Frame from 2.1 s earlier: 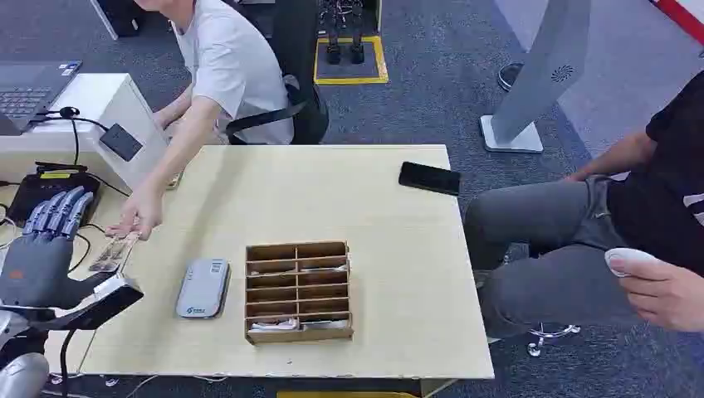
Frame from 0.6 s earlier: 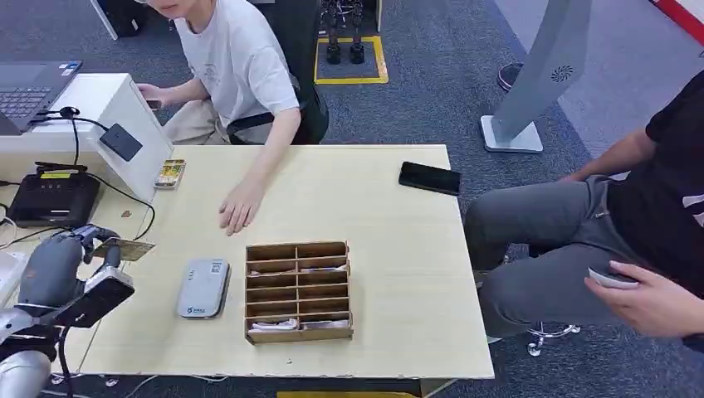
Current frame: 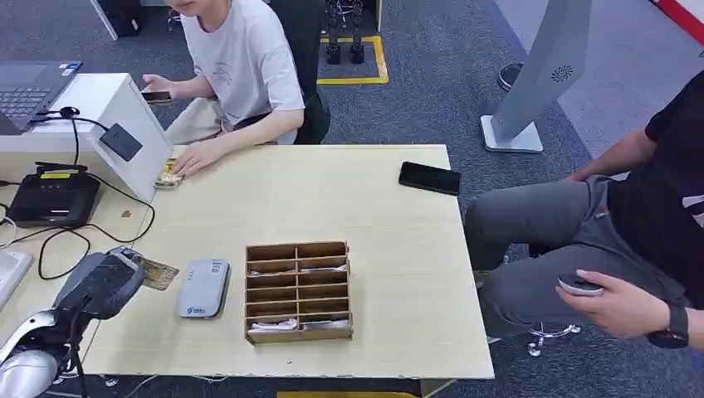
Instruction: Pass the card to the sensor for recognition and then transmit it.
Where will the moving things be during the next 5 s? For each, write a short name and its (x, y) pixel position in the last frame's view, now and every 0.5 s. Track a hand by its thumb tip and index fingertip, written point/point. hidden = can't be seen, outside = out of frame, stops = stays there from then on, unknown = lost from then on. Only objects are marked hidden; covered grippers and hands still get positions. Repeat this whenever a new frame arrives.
gold patterned card: (152, 273) (156, 277) (160, 280) (165, 280) (163, 286) (172, 303) (174, 309) (176, 311) (163, 271) (147, 228) (144, 223)
wooden slotted organizer: (298, 292) (298, 292) (291, 262) (280, 210) (280, 210) (280, 210) (291, 234) (302, 261) (307, 273) stops
gold patterned card: (169, 173) (233, 209) (276, 237) (294, 231) (294, 233) (294, 233) (306, 259) (319, 290) (324, 302) stops
gold patterned card: hidden (169, 175) (198, 165) (245, 147) (241, 229) (251, 233) (259, 260) (270, 291) (274, 303) stops
dark smartphone: (151, 98) (146, 90) (141, 85) (137, 86) (141, 80) (152, 95) (159, 101) (155, 96) (152, 85) (152, 74) (155, 73)
white handheld controller: (585, 287) (571, 279) (561, 286) (552, 301) (553, 302) (552, 299) (561, 282) (574, 260) (580, 246) (569, 242) (550, 237)
robot hand: (139, 267)/(143, 257) (143, 273)/(147, 264) (148, 277)/(151, 268) (153, 279)/(155, 269) (152, 285)/(155, 275) (162, 303)/(164, 294) (165, 308)/(168, 297) (167, 310)/(170, 299) (150, 269)/(147, 261) (131, 226)/(121, 221) (127, 222)/(117, 216)
right hand of person in white: (176, 163)/(173, 171) (236, 205)/(240, 215) (257, 203)/(263, 213) (241, 144)/(245, 154) (236, 224)/(246, 233) (239, 163)/(244, 176) (256, 190)/(269, 199) (264, 210)/(274, 217) (252, 214)/(261, 226) (238, 209)/(248, 225) (240, 204)/(248, 221)
left hand of person in white: (144, 77)/(144, 95) (135, 72)/(138, 88) (128, 68)/(134, 84) (124, 69)/(134, 86) (129, 65)/(133, 80) (139, 75)/(142, 93) (150, 89)/(150, 104) (148, 82)/(151, 100) (150, 69)/(149, 89) (154, 62)/(146, 79) (154, 68)/(147, 78)
hand of person in black: (577, 273)/(557, 288) (563, 265)/(543, 280) (553, 272)/(535, 288) (543, 288)/(529, 306) (544, 289)/(531, 307) (544, 287)/(530, 303) (556, 269)/(536, 284) (572, 244)/(545, 258) (580, 229)/(548, 241) (566, 225)/(539, 238) (543, 222)/(522, 234)

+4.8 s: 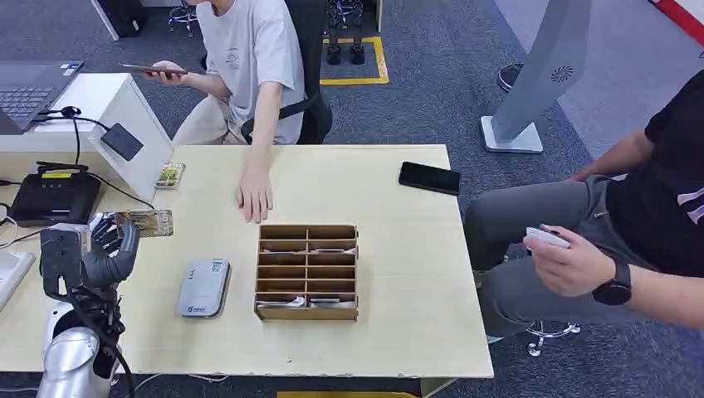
gold patterned card: (144, 223) (144, 222) (130, 212) (117, 201) (117, 200) (133, 191) (172, 173) (166, 176) stops
dark smartphone: (153, 69) (157, 78) (151, 78) (145, 78) (146, 72) (147, 65) (148, 56) (152, 42) (149, 43) (146, 46) (149, 60)
white handheld controller: (552, 243) (547, 229) (548, 229) (549, 230) (563, 234) (603, 230) (680, 213) (701, 207) (687, 208) (670, 209) (650, 215)
robot hand: (128, 222)/(117, 217) (127, 221)/(117, 215) (118, 211)/(108, 203) (110, 201)/(100, 191) (111, 201)/(101, 191) (119, 205)/(93, 181) (139, 215)/(73, 157) (154, 243)/(112, 164) (172, 268)/(147, 193) (189, 292)/(181, 223) (218, 311)/(224, 244)
right hand of person in white: (240, 206)/(248, 222) (240, 202)/(248, 220) (192, 198)/(197, 214) (144, 195)/(146, 208) (146, 191)/(145, 201) (159, 182)/(156, 190) (188, 165)/(187, 174) (175, 161)/(176, 175) (170, 162)/(169, 176) stops
left hand of person in white: (153, 65)/(145, 75) (155, 73)/(151, 84) (151, 73)/(146, 83) (147, 73)/(142, 82) (147, 67)/(141, 76) (149, 60)/(140, 68) (153, 52)/(142, 59) (156, 39)/(143, 45) (157, 38)/(138, 48) (157, 37)/(133, 53) (158, 52)/(139, 66)
hand of person in black: (544, 227)/(525, 240) (541, 214)/(519, 225) (542, 215)/(520, 226) (543, 215)/(521, 227) (559, 220)/(535, 231) (599, 216)/(574, 226) (678, 201)/(649, 207) (701, 202)/(693, 213) (688, 202)/(670, 209) (672, 201)/(642, 204) (651, 208)/(624, 212)

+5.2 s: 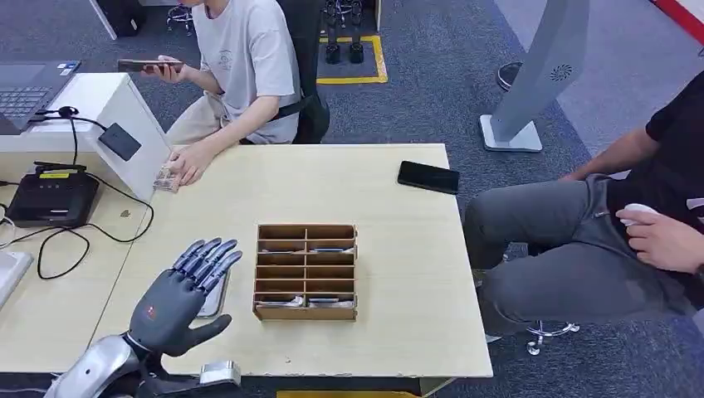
dark smartphone: (150, 65) (153, 59) (154, 52) (156, 49) (157, 48) (157, 47) (159, 46) (161, 46) (168, 57) (173, 76) (175, 95)
white handheld controller: (642, 218) (638, 220) (639, 218) (639, 215) (635, 214) (628, 215) (624, 215) (616, 217) (609, 221) (606, 225) (604, 228)
robot hand: (230, 318)/(241, 253) (236, 320)/(248, 256) (237, 324)/(249, 260) (238, 329)/(251, 263) (239, 331)/(253, 265) (241, 332)/(254, 266) (243, 333)/(256, 266) (248, 334)/(261, 267) (253, 335)/(264, 268) (257, 335)/(265, 268) (260, 334)/(266, 267)
left hand of person in white: (158, 57)/(142, 71) (157, 44)/(144, 64) (163, 44)/(147, 57) (167, 45)/(147, 53) (169, 43)/(147, 51) (169, 43)/(146, 50) (172, 42)/(147, 49) (173, 42)/(149, 49) (161, 45)/(152, 63) (155, 61)/(157, 83) (157, 85)/(163, 103)
hand of person in black: (642, 211)/(617, 214) (637, 213)/(612, 217) (638, 212)/(612, 215) (638, 209)/(613, 212) (634, 209)/(609, 211) (626, 211)/(601, 213) (623, 210)/(599, 212) (617, 212)/(593, 215) (611, 216)/(587, 219) (607, 219)/(583, 222) (605, 221)/(581, 225)

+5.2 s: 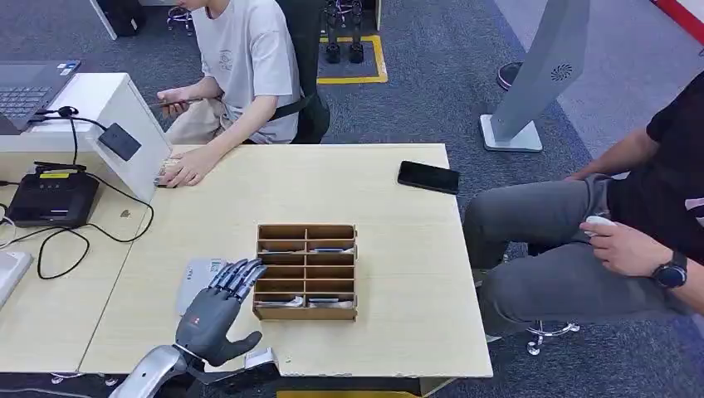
dark smartphone: (176, 102) (179, 106) (174, 101) (168, 85) (163, 68) (158, 54) stops
robot hand: (261, 333)/(266, 266) (261, 333)/(267, 266) (258, 333)/(265, 266) (258, 334)/(264, 267) (259, 335)/(265, 268) (260, 336)/(265, 269) (261, 336)/(267, 269) (262, 339)/(272, 274) (263, 336)/(273, 279) (265, 334)/(274, 285) (265, 333)/(274, 287)
left hand of person in white: (158, 95)/(165, 111) (157, 104)/(170, 115) (155, 88)/(164, 108) (159, 72)/(157, 92) (164, 58)/(152, 75) (164, 43)/(147, 60) stops

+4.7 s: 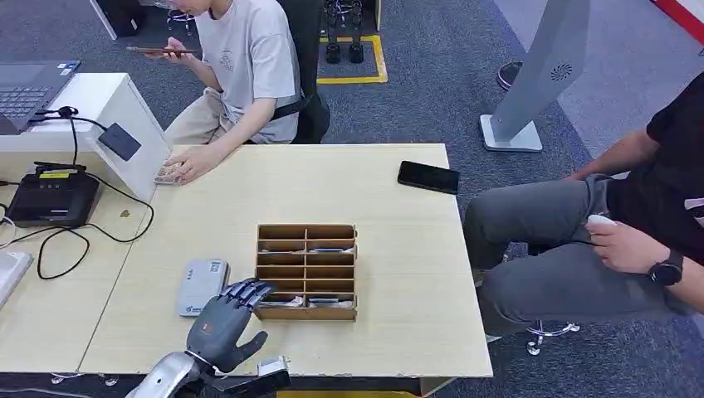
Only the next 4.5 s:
gold patterned card: (274, 303) (272, 307) (267, 313) (267, 309) (257, 278) (205, 220) (171, 195) (130, 186) (116, 185) (121, 188)
dark smartphone: (162, 51) (160, 55) (157, 60) (158, 62) (160, 66) (162, 67) (162, 71) (160, 74) (157, 73) (154, 70)
white handheld controller: (604, 227) (604, 227) (604, 228) hidden hidden (635, 222) (610, 245) (605, 254) (610, 260) (617, 268)
robot hand: (265, 333)/(274, 287) (264, 328)/(271, 294) (261, 317)/(265, 308) (260, 311)/(264, 303) (247, 279)/(252, 270) (199, 223)/(207, 215) (169, 198)/(178, 191) (126, 188)/(129, 178) (110, 188)/(108, 177) (113, 192)/(111, 181)
right hand of person in white: (164, 165)/(171, 177) (164, 165)/(167, 177) (163, 165)/(165, 176) (163, 165)/(164, 176) (168, 165)/(168, 176) (187, 166)/(182, 176) (199, 166)/(200, 186) (155, 156)/(168, 191) (135, 162)/(143, 191) (140, 180)/(131, 188)
left hand of person in white: (169, 42)/(146, 55) (167, 44)/(147, 59) (164, 47)/(147, 64) (163, 49)/(154, 67) (162, 51)/(156, 71) (165, 54)/(152, 71) (163, 58)/(152, 75) (157, 60)/(153, 78) (154, 59)/(151, 77) (153, 56)/(148, 74)
hand of person in black: (608, 221)/(586, 225) (609, 221)/(587, 226) (628, 214)/(608, 222) (701, 179)/(691, 202) outside (635, 217)/(614, 223) (613, 239)/(590, 248) (607, 246)/(583, 256) (613, 251)/(588, 261) (621, 256)/(596, 267)

